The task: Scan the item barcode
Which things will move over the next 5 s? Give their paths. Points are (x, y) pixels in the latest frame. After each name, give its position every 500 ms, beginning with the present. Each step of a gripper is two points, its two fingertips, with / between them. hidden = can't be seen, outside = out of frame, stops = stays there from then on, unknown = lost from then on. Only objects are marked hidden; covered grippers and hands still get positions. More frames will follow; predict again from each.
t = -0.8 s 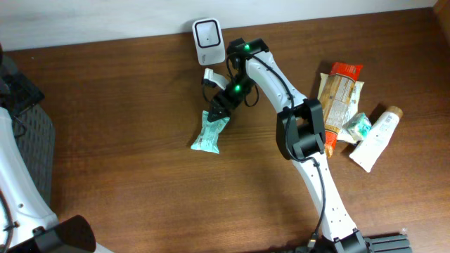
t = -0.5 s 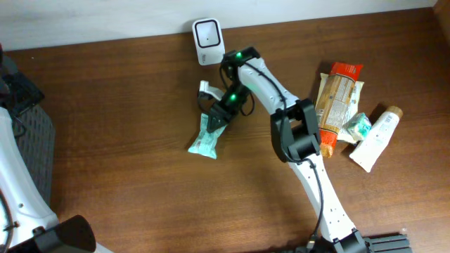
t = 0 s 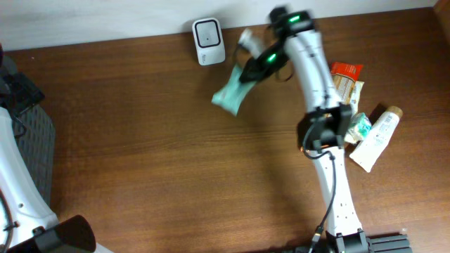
teal plastic pouch: (233, 90) (247, 37) (200, 4) (206, 7) (206, 10) (207, 12) hidden (352, 98) (368, 126) stops
right gripper: (240, 78)/(244, 82) (258, 27)/(259, 32) (205, 7)/(209, 3) (207, 9)/(212, 7) (208, 12)/(213, 10) (210, 17)/(215, 15) (263, 42)/(269, 42) (343, 75)/(358, 82) (339, 83)/(367, 91) (333, 85)/(372, 88) (329, 102)/(376, 101)

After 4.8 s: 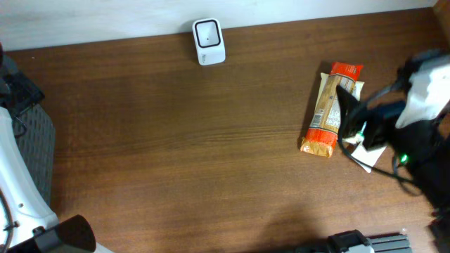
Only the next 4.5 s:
left gripper: outside outside outside outside (69, 114)/(114, 114) (94, 170)/(136, 162) (101, 169)/(147, 167) stops
right gripper: (338, 86)/(387, 89) (316, 125)/(359, 121) (302, 148)/(342, 140) stops

